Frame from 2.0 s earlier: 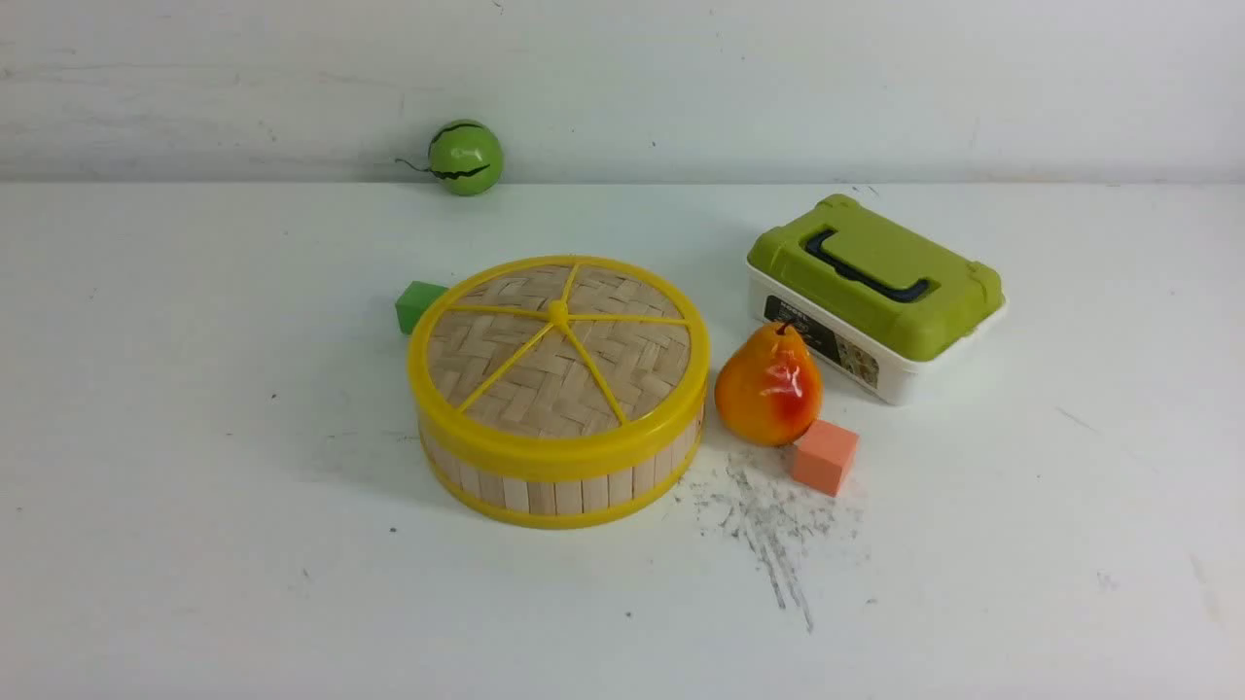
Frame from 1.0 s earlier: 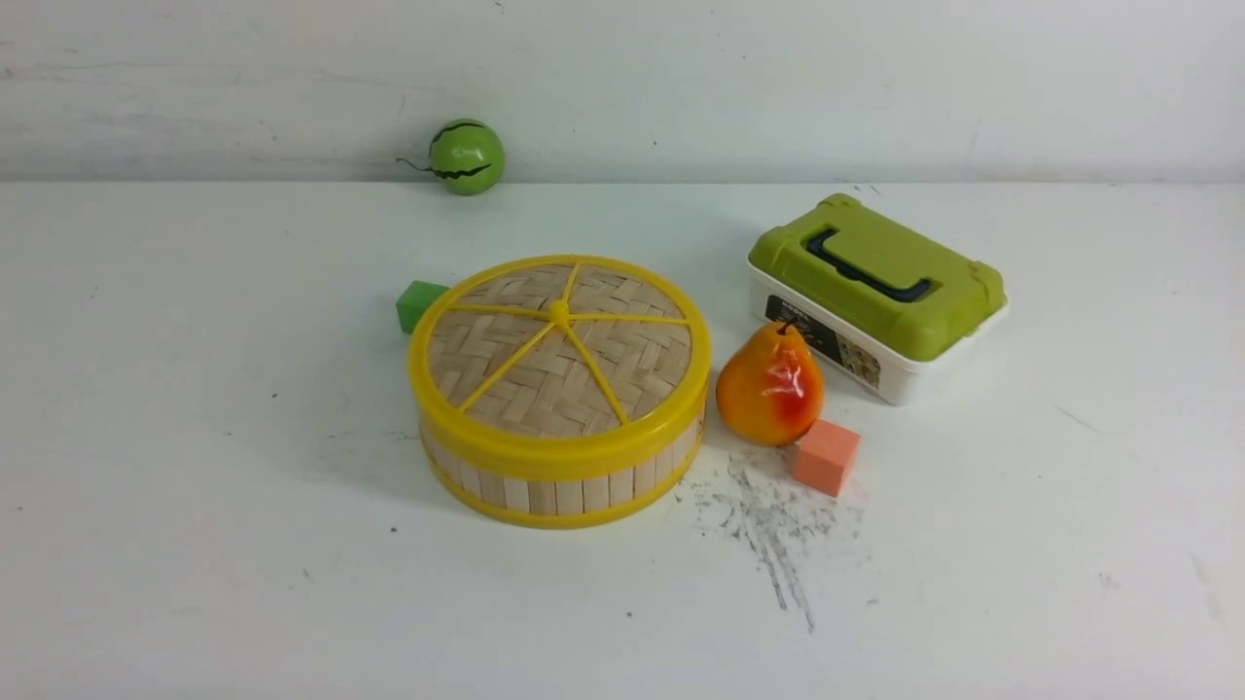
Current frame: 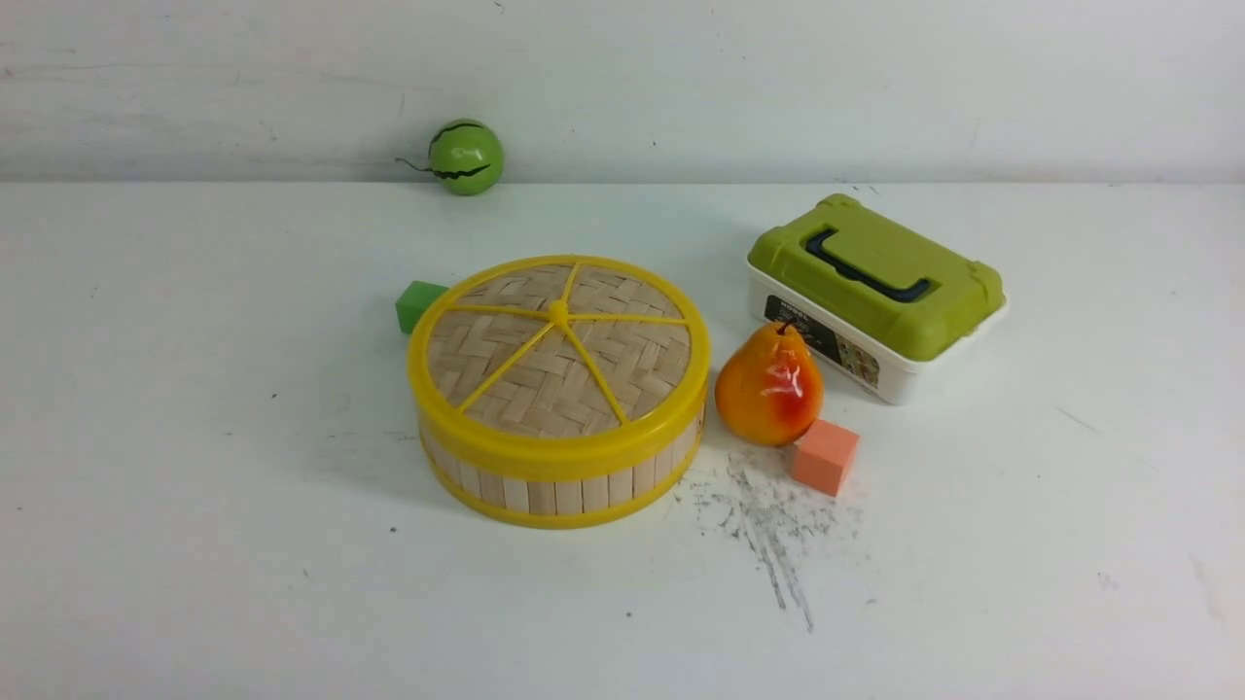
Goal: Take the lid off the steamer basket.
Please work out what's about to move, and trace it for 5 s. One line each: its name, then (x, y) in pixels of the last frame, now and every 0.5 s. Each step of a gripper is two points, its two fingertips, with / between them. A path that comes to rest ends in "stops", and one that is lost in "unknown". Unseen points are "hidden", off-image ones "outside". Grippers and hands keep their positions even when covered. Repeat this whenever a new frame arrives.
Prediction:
yellow-rimmed woven steamer lid: (558, 360) (558, 360) (558, 360) (558, 360) (558, 360) (558, 360) (558, 360) (558, 360) (558, 360) (558, 360) (497, 304)
robot's left gripper: outside outside outside (420, 398)/(420, 398) (546, 306)/(546, 306) (518, 254)/(548, 261) (551, 285)/(592, 300) (554, 300)/(570, 304) stops

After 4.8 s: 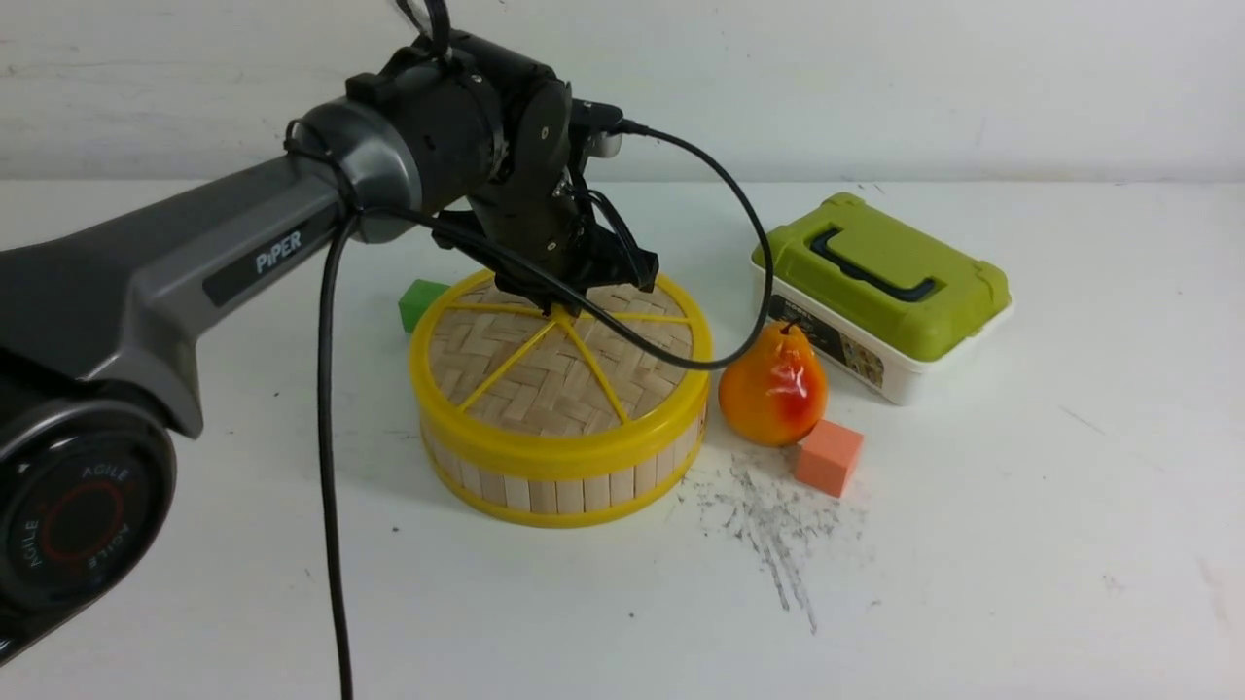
yellow-rimmed woven steamer lid: (558, 360) (406, 220) (204, 227) (245, 432) (253, 441) stops
robot's left gripper: (560, 302)/(576, 306) (513, 151)/(531, 155) (196, 163)/(217, 164) (231, 372)/(249, 369) (197, 260)/(229, 255) outside (44, 226)/(44, 226) (111, 383)/(111, 383) outside outside outside

